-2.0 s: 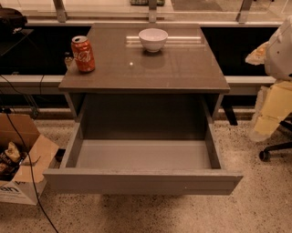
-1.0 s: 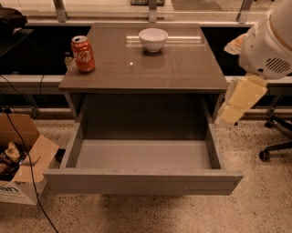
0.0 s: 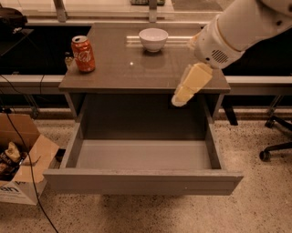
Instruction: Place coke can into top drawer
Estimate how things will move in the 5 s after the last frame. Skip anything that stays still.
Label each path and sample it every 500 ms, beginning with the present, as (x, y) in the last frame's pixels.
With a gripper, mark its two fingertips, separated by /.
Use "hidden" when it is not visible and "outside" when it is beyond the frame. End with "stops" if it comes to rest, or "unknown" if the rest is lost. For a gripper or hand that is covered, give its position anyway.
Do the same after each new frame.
robot gripper with yellow fingers: (177, 103)/(189, 45) (169, 96)/(179, 41) (165, 94)/(176, 40) (151, 88)/(163, 38) (136, 80)/(149, 33) (128, 77)/(140, 32) (120, 74)/(131, 32) (113, 75)/(124, 34) (99, 76)/(108, 36) (87, 76)/(95, 38) (79, 73)/(87, 38)

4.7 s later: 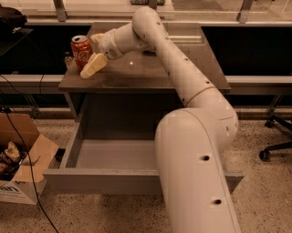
red coke can: (83, 54) (83, 54) (82, 53) (83, 50) (97, 45) (115, 42) (132, 44) (133, 64) (137, 78) (140, 93) (143, 108)
robot gripper with yellow fingers: (84, 76)/(91, 37) (77, 71)/(85, 38) (73, 64)/(81, 40) (74, 56)/(81, 39) (88, 49)/(95, 33) (104, 45)/(114, 30) (120, 46)/(131, 32) (122, 66)/(133, 52) (126, 81)/(137, 66) (130, 96)/(141, 81) (134, 111)/(144, 97)

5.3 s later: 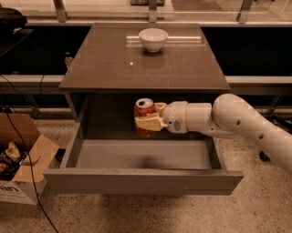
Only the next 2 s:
red coke can: (145, 118) (146, 122) (146, 127) (145, 131) (145, 137)
robot gripper with yellow fingers: (136, 122)/(146, 107) (137, 126)/(146, 111) (138, 130)/(146, 116) (137, 136)/(146, 120) (137, 141)/(146, 126)

